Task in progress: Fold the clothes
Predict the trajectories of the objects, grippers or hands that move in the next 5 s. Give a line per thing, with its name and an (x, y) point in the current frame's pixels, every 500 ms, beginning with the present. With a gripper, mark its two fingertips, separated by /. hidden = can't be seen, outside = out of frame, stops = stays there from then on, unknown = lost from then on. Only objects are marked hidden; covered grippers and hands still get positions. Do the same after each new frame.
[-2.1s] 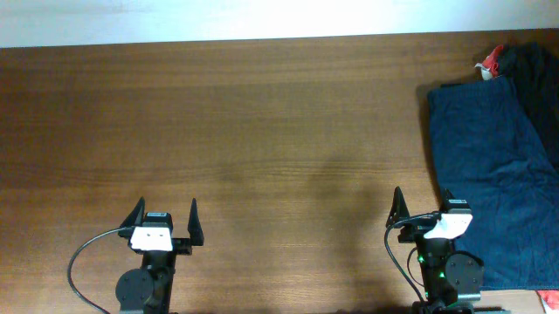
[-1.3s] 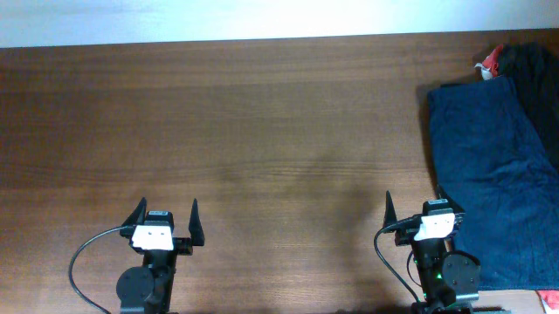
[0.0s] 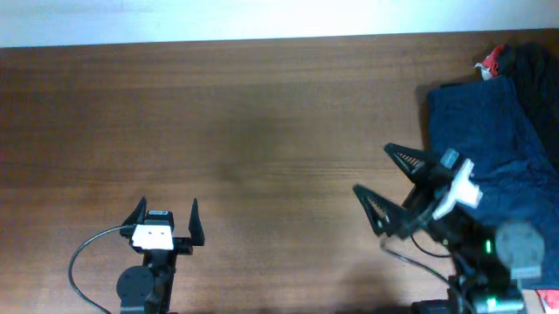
navy blue shorts: (496, 188) (496, 188) (456, 178) (415, 169) (294, 169) (271, 185) (271, 185) (283, 182) (301, 179) stops
robot's left gripper: (142, 199)/(190, 199) (142, 199)/(191, 199) (142, 199)/(191, 199) (142, 199)/(191, 199) (142, 199)/(190, 199) (142, 199)/(190, 199) (142, 199)/(190, 199) (142, 199)/(191, 199) (142, 199)/(190, 199) (200, 198)/(239, 225) (163, 142)/(208, 144)
robot's right gripper: (357, 189)/(387, 147) (408, 69)/(455, 62) (425, 117)/(448, 113) (467, 91)/(468, 91) (220, 126)/(251, 109) (357, 164)/(399, 167) (353, 192)/(370, 194) (379, 182)/(380, 182) (463, 99)/(505, 122) (501, 108)/(542, 137) (501, 109)/(542, 137)

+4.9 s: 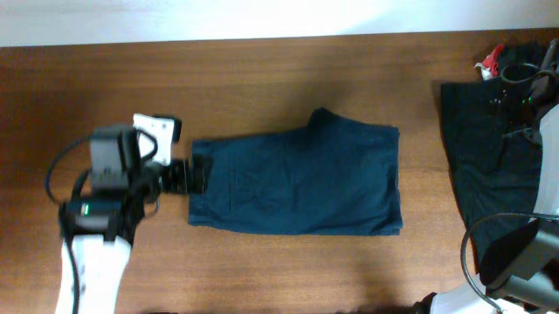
navy blue shorts: (301, 179) (301, 179) (261, 186) (300, 193) (306, 199) (307, 200) (306, 200) (306, 201) (328, 222) (342, 234) (343, 233)
robot's left gripper: (163, 153)/(209, 158) (182, 182)/(216, 180) (170, 177)/(170, 177) (273, 143)/(273, 143) (319, 201)/(335, 207) (318, 206)/(341, 220) (313, 204)/(335, 218) (323, 216)/(323, 216) (357, 238)/(357, 238) (356, 233)/(379, 246) (286, 192)/(311, 199)

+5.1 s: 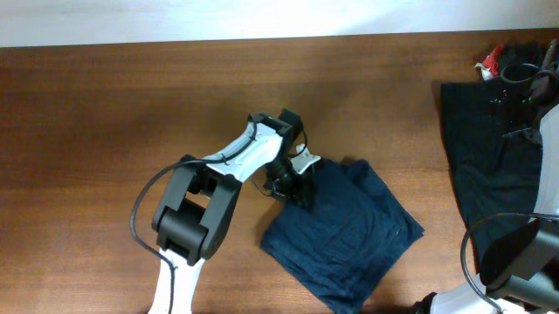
navy blue shorts: (343, 233) (154, 113) (89, 105) (94, 82) (88, 81) stops
robot's left gripper: (297, 202)/(315, 207) (142, 137)/(145, 134) (96, 145)/(98, 129) (85, 117)/(94, 104) (81, 131)/(101, 105) (69, 212)/(110, 170) (123, 232)/(168, 211) (126, 202)/(174, 195) (127, 202)/(177, 198) stops
robot's right gripper: (501, 108)/(542, 137) (501, 108)/(542, 137) (501, 108)/(542, 137) (501, 108)/(542, 137) (501, 108)/(542, 137) (501, 108)/(542, 137) (501, 108)/(542, 137) (501, 108)/(542, 137) (501, 108)/(542, 136) (503, 113)/outside (402, 186)/(444, 183)

